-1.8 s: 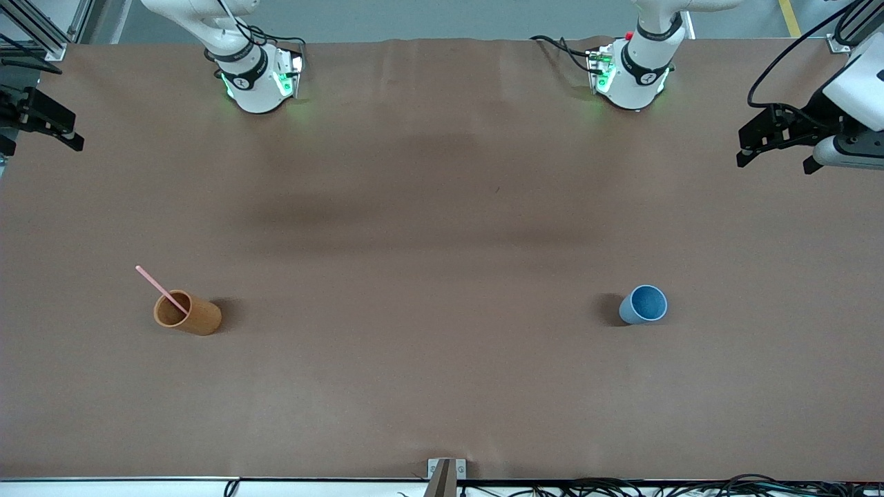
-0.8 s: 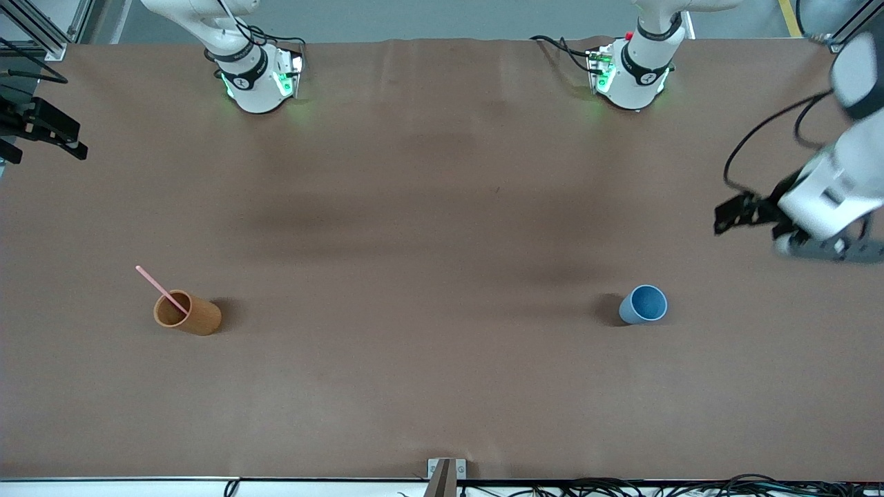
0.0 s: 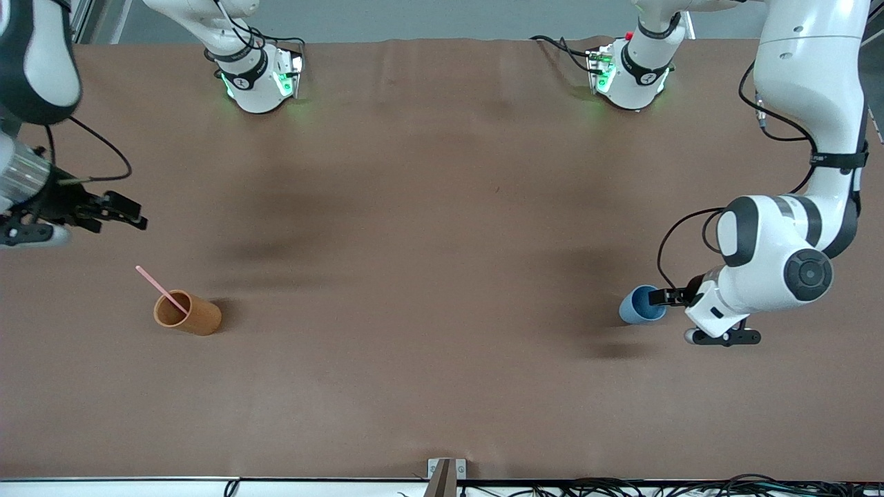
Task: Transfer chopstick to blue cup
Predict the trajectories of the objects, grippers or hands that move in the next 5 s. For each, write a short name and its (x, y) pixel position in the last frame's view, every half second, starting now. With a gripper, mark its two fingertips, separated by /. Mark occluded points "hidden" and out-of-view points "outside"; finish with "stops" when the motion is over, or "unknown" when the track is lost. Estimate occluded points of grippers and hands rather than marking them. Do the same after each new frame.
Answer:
pink chopstick: (170, 297) (170, 297) (170, 297) (168, 299) (167, 300) (167, 300) (165, 298) (150, 283) (135, 269) (130, 253) (253, 222)
blue cup: (642, 305) (642, 305) (637, 306) (576, 293) (514, 279) (467, 269) stops
robot's left gripper: (653, 301)/(692, 301) (651, 306)/(672, 304) (655, 306)/(657, 306) (600, 293)/(602, 292) (501, 268)/(503, 267) (478, 262)/(479, 261) (477, 263)/(478, 262) (474, 274)/(493, 265) (550, 266)/(595, 254) (664, 225)/(719, 226) (721, 179)/(780, 185)
robot's right gripper: (99, 227)/(142, 224) (136, 249)/(160, 247) (138, 259)/(149, 259) (143, 267)/(149, 267) (137, 272)/(145, 271) (133, 277)/(140, 276) (136, 277)/(143, 276) (142, 274)/(145, 274) (126, 271)/(128, 271) (76, 224)/(79, 224) (226, 188)/(231, 189)

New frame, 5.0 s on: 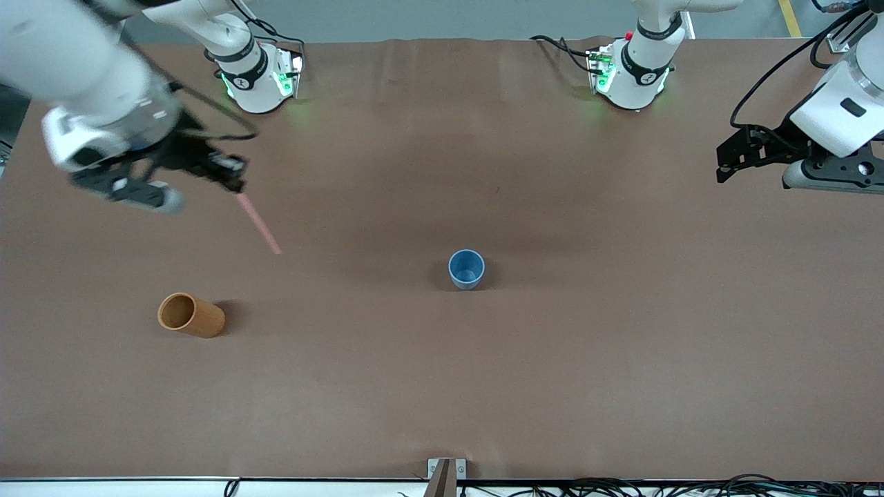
pink chopstick: (258, 221) (421, 224) (462, 237) (468, 234) (475, 240) (472, 248) stops
robot's right gripper: (235, 186)/(240, 187) (410, 184)/(415, 185) (458, 202)/(463, 202) (468, 200)/(472, 200) (473, 208)/(478, 209) (454, 219)/(488, 223) (317, 212)/(370, 224) (153, 189)/(209, 205) (42, 150)/(102, 162) (44, 140)/(105, 145) (11, 166)/(74, 170)

